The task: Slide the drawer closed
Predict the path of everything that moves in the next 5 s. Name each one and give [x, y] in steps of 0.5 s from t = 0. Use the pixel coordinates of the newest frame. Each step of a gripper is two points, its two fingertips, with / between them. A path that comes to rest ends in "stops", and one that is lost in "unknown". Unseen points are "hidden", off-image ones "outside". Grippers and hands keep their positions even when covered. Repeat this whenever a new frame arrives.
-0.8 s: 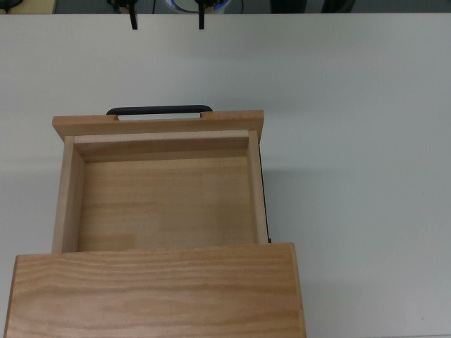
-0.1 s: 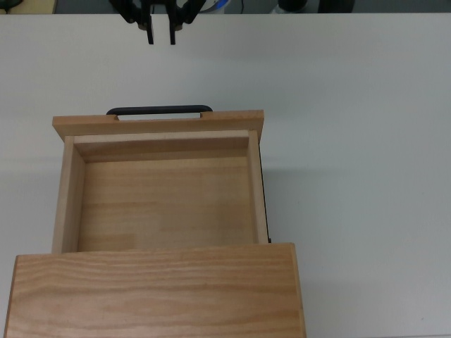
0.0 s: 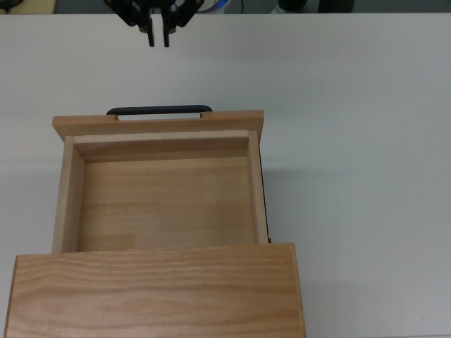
wooden drawer with black handle: [162, 190] [162, 190] [162, 190] [162, 198] [161, 228] [160, 272] [157, 303] [154, 308] stops
wooden cabinet: [156, 294] [156, 294] [156, 294] [156, 294] [156, 294] [156, 294] [154, 298] [151, 302] stops
gripper: [153, 43]/[167, 44] [159, 58]/[160, 58] [164, 85]/[165, 85] [171, 109]/[171, 109] [171, 136]/[172, 136] [168, 205]/[168, 205] [150, 257]/[151, 257] [139, 255]/[139, 255] [141, 155]/[142, 155] [158, 53]/[163, 54] [137, 19]/[175, 21]

